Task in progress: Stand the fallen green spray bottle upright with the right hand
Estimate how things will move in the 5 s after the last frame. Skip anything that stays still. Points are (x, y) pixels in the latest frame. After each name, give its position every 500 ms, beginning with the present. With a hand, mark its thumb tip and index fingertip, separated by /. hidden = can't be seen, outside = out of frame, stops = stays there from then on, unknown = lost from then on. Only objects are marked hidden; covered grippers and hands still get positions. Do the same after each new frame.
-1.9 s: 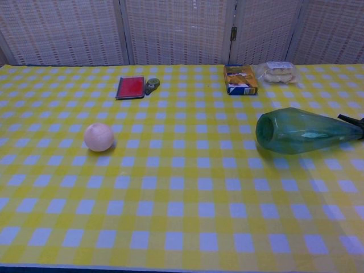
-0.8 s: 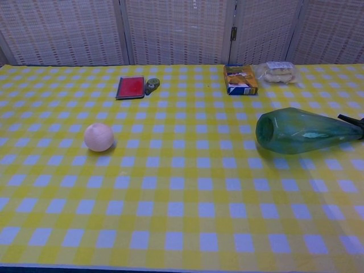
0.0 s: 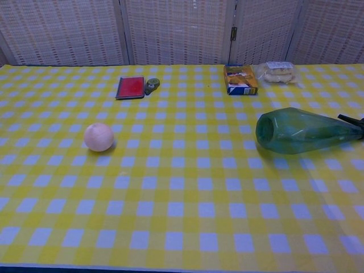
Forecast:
green spray bottle: (305, 131) (304, 131) (293, 131) (266, 129) (252, 127) (243, 125) (246, 126) (255, 127) (296, 128) (332, 118) (332, 118)
right robot hand: outside outside (355, 139)/(327, 121) (308, 131)/(278, 111) (299, 124)/(267, 97) (244, 125)/(211, 94) (217, 132)/(188, 103) (231, 143)/(199, 115) (296, 147)/(257, 120) (363, 142)/(326, 115) (359, 97)/(328, 70)

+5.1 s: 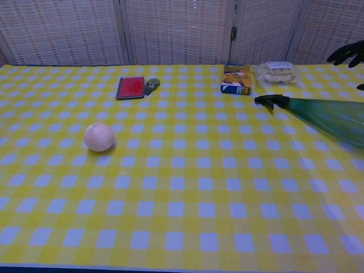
green spray bottle: (332, 118) (332, 118) (332, 118) (332, 119) (330, 118) (305, 100) (295, 67) (298, 78) (301, 88) (312, 91) (324, 99)
right robot hand: (358, 88)/(328, 61) (340, 91)/(324, 69) (320, 102)/(312, 81) (308, 112)/(297, 94) (298, 107)/(290, 96) (274, 81)/(267, 65) (280, 37)/(281, 11) (289, 51)/(290, 18) (298, 65)/(302, 27) (322, 67)/(334, 16) (351, 73)/(359, 19)

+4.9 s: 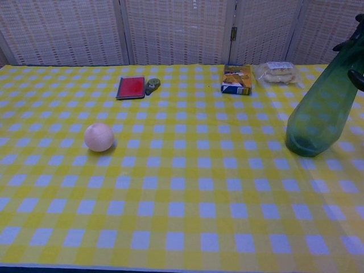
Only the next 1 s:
right robot hand: (350, 73)/(358, 19) (357, 73)/(362, 22) outside

